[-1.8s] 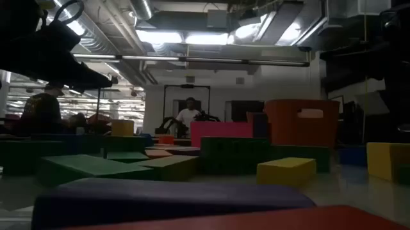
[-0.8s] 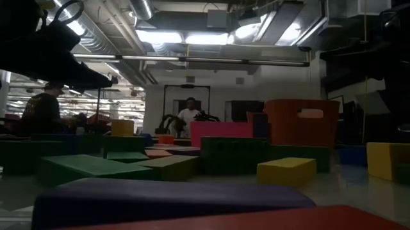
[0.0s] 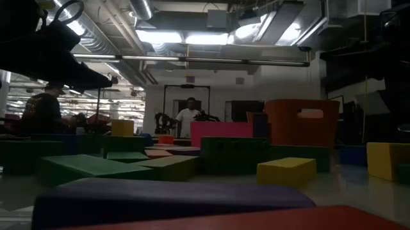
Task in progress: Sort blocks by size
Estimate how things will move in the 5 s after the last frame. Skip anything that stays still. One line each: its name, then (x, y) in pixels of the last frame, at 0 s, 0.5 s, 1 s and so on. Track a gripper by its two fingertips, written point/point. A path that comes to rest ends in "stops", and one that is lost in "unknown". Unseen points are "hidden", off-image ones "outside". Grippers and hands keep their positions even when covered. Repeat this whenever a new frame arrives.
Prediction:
small blue block: hidden hidden hidden hidden hidden hidden hidden hidden (297, 81) (289, 80) (284, 83)
robot's left gripper: (110, 86)/(107, 83) (111, 83)/(108, 79) (112, 81)/(109, 77) (112, 82)/(108, 78) (112, 82)/(108, 78) (112, 81)/(108, 78) (112, 81)/(108, 78) (112, 81)/(108, 78) (112, 80)/(109, 77) (112, 79)/(109, 74) (117, 56)/(113, 51)
robot's right gripper: (333, 56)/(322, 53) (351, 7)/(334, 13) (374, 31)/(344, 49) outside/(384, 111) outside outside/(406, 131) outside outside (325, 100)/(316, 98) (292, 79)/(286, 74) (292, 87)/(288, 84)

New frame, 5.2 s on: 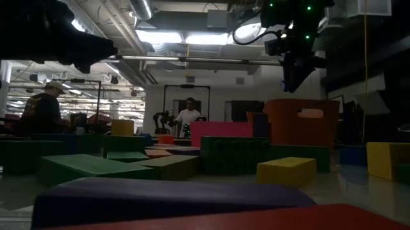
robot's left gripper: (117, 52)/(114, 48) (118, 79)/(113, 74) (121, 92)/(118, 90) (126, 96)/(121, 94) (134, 103)/(129, 101) (139, 115)/(131, 113) (133, 119)/(124, 118) (130, 120)/(119, 118) (131, 119)/(119, 119) (126, 133)/(114, 134) (131, 137)/(126, 138)
robot's right gripper: (293, 88)/(288, 85) (288, 88)/(282, 82) (287, 88)/(280, 84) (278, 85)/(271, 83) stops

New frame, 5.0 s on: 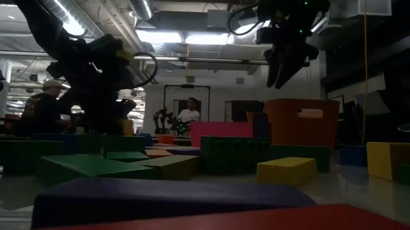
yellow block: (122, 128) (173, 84) (208, 100) hidden hidden hidden hidden hidden hidden hidden hidden
long dark purple block: (260, 129) (260, 129) (260, 129) (260, 129) (260, 129) (260, 129) (260, 129) (260, 129) (261, 129) (244, 125) (236, 114)
robot's left gripper: (131, 137)/(126, 138) (183, 81)/(181, 80) (213, 97)/(214, 98) (217, 99)/(221, 100) (215, 105)/(219, 105) (218, 104)/(221, 106) (218, 104)/(222, 106) (218, 105)/(221, 107) (218, 105)/(221, 106) (218, 105)/(221, 106) (216, 100)/(219, 102)
robot's right gripper: (276, 83)/(269, 82) (264, 66)/(253, 67) (265, 45)/(256, 51) (256, 76)/(252, 76) (258, 91)/(257, 89) (265, 107)/(266, 102) (261, 112)/(264, 107) (261, 122)/(263, 114) (260, 118)/(261, 115) (243, 108)/(244, 107) (233, 94)/(233, 92)

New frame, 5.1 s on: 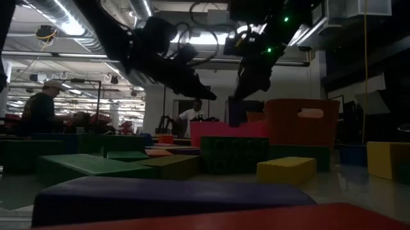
long dark purple block: (234, 112) (218, 95) (228, 107) hidden hidden hidden hidden hidden hidden hidden hidden
small red block: (166, 140) (166, 140) (166, 140) (166, 140) (169, 136) (184, 117) hidden hidden hidden hidden hidden
robot's left gripper: (212, 97)/(214, 98) (191, 97)/(193, 97) (182, 107)/(184, 106) (167, 122)/(171, 123) (165, 142)/(170, 144) (179, 134)/(180, 134) (235, 63)/(236, 61) (273, 71)/(275, 69) (268, 87)/(275, 85) (230, 81)/(235, 78) (195, 86)/(198, 82)
robot's right gripper: (234, 97)/(235, 95) (219, 81)/(219, 79) (230, 95)/(230, 93) (229, 96)/(229, 92) (238, 56)/(237, 54) (262, 57)/(255, 56) (289, 72)/(276, 69) (311, 76)/(294, 75) (314, 78)/(296, 76) (302, 97)/(283, 92) (277, 131)/(260, 126)

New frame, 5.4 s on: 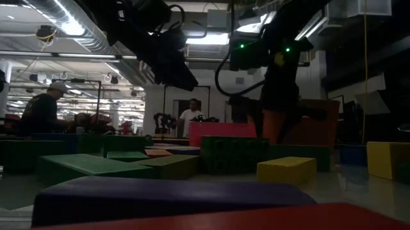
robot's left gripper: (193, 89)/(196, 86) (193, 89)/(196, 86) (193, 90)/(196, 86) (174, 77)/(176, 72) (166, 83)/(167, 79) (174, 94)/(170, 92) (174, 133)/(163, 136) (175, 148)/(164, 151) (177, 149)/(174, 150) (220, 111)/(220, 110) (222, 96)/(223, 96)
robot's right gripper: (275, 147)/(259, 143) (271, 145)/(256, 141) (271, 150)/(266, 149) (221, 107)/(217, 105) (213, 99)/(209, 95) (220, 96)/(216, 92) (254, 76)/(249, 74) (259, 69)/(253, 68) (281, 68)/(273, 71) (299, 92)/(287, 94) (296, 112)/(287, 112)

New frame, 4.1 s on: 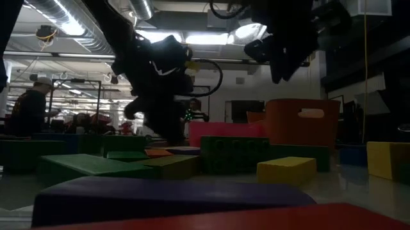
robot's left gripper: (184, 145)/(182, 145) (225, 103)/(225, 102) (218, 97)/(221, 98) (216, 100)/(219, 101) (208, 113)/(210, 114) (205, 111)/(208, 112) (184, 100)/(185, 99) (154, 89)/(152, 86) (101, 99)/(100, 94) (94, 97)/(95, 92) (96, 118)/(99, 115)
robot's right gripper: (286, 74)/(277, 76) (297, 93)/(286, 95) (295, 112)/(285, 112) (281, 112)/(273, 111) (287, 137)/(278, 136) (294, 137)/(281, 137) (305, 154)/(282, 151) (272, 145)/(265, 144) (219, 103)/(216, 99) (215, 103)/(212, 96) (220, 90)/(216, 83)

